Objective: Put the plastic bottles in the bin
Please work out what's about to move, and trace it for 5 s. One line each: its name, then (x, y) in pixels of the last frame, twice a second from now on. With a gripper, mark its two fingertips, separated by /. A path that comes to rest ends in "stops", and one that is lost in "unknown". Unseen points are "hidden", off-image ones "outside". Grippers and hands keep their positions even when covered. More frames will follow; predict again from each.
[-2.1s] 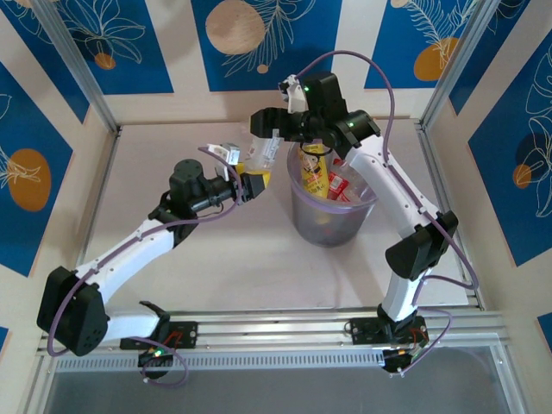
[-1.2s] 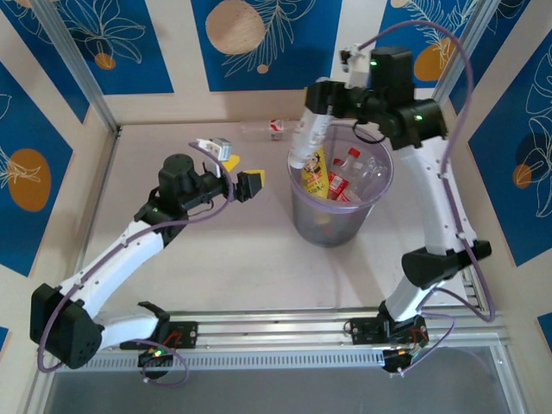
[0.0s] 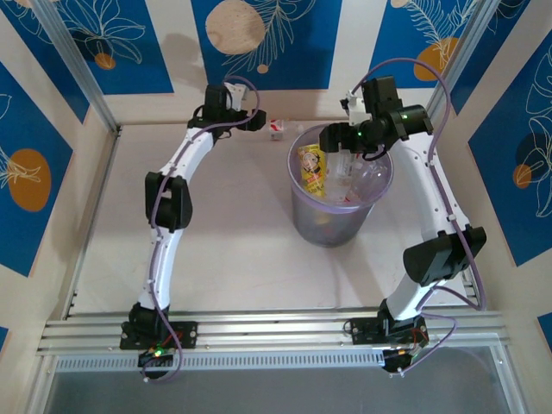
water bottle with red label and white cap: (270, 130) (270, 130) (270, 130) (280, 130) (285, 134) (285, 135) (285, 136) (284, 137) (274, 135) (250, 114) (250, 108)
robot's left gripper: (240, 112)/(263, 116) (237, 118)/(259, 117) (239, 127)/(260, 125) (253, 144)/(271, 145) (258, 115)/(277, 120) (269, 132)/(291, 137) (267, 144)/(292, 149) (269, 153)/(284, 155) (262, 161)/(275, 163) (235, 145)/(250, 147) (237, 142)/(251, 145)
robot's right gripper: (325, 145)/(349, 144) (323, 153)/(349, 151) (324, 152)/(351, 150) (324, 155)/(351, 152) (329, 154)/(356, 152) (330, 154)/(357, 153) (333, 156)/(361, 155) (337, 150)/(368, 149) (341, 149)/(372, 148) (334, 150)/(353, 149) (328, 147)/(351, 147)

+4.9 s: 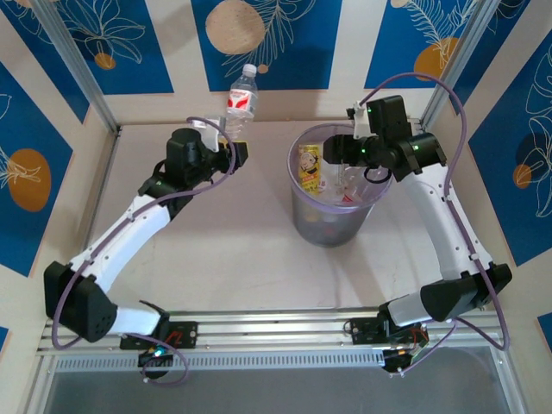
clear bottle with white label: (334, 176) (337, 172) (338, 172) (338, 172) (338, 173) (335, 178) (328, 189) (323, 199) (323, 201) stops
water bottle with red label and white cap: (241, 106) (289, 115) (316, 136) (331, 129) (356, 127) (369, 131) (361, 138) (352, 144) (346, 148) stops
robot's left gripper: (230, 143)/(245, 145) (272, 149)/(281, 156) (300, 170)/(307, 179) (298, 166)/(311, 187) (283, 161)/(307, 175) (289, 159)/(309, 167) (289, 157)/(304, 163) (288, 157)/(301, 162) (288, 155)/(300, 159) (284, 148)/(291, 150) (281, 144)/(290, 147)
robot's right gripper: (328, 151)/(349, 151) (338, 136)/(367, 138) (319, 125)/(344, 128) (331, 113)/(346, 115) (388, 93)/(406, 98) (386, 103)/(403, 110) (360, 111)/(376, 115) (349, 124)/(366, 129) (333, 136)/(359, 138) (350, 125)/(380, 127) (379, 157)/(401, 163)

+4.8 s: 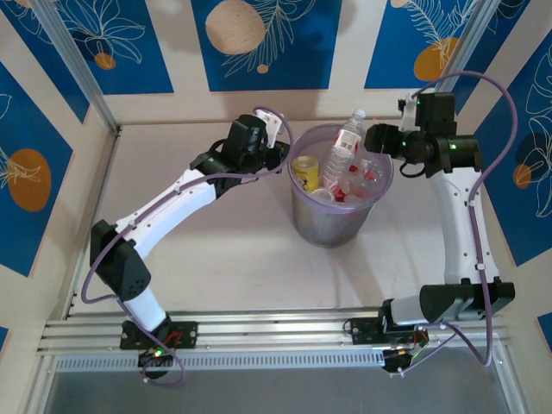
clear bottle with white label: (323, 204) (322, 204) (310, 203) (288, 201) (260, 197) stops
water bottle with red label and white cap: (344, 151) (343, 151) (331, 152) (301, 149) (266, 143) stops
translucent purple bin: (337, 184) (336, 184) (326, 183) (300, 181) (267, 177) stops
bottle with yellow label: (308, 181) (308, 181) (297, 179) (271, 179) (240, 178) stops
cola bottle with red cap: (341, 192) (340, 192) (330, 192) (304, 188) (274, 182) stops
robot's left gripper: (282, 146)/(287, 148) (286, 147)/(294, 149) (289, 144)/(289, 144) (273, 140)/(273, 140) (205, 125)/(209, 125) (169, 175)/(185, 174) (148, 204)/(181, 201) (153, 203)/(184, 201) (158, 196)/(188, 195) stops
robot's right gripper: (372, 139)/(398, 144) (377, 163)/(392, 168) (377, 164)/(380, 165) (345, 154)/(347, 155) (309, 143)/(311, 143) (322, 133)/(349, 141) (355, 172)/(384, 177) (354, 181)/(383, 182) (348, 174)/(376, 174) (359, 171)/(390, 170) (354, 194)/(382, 195)

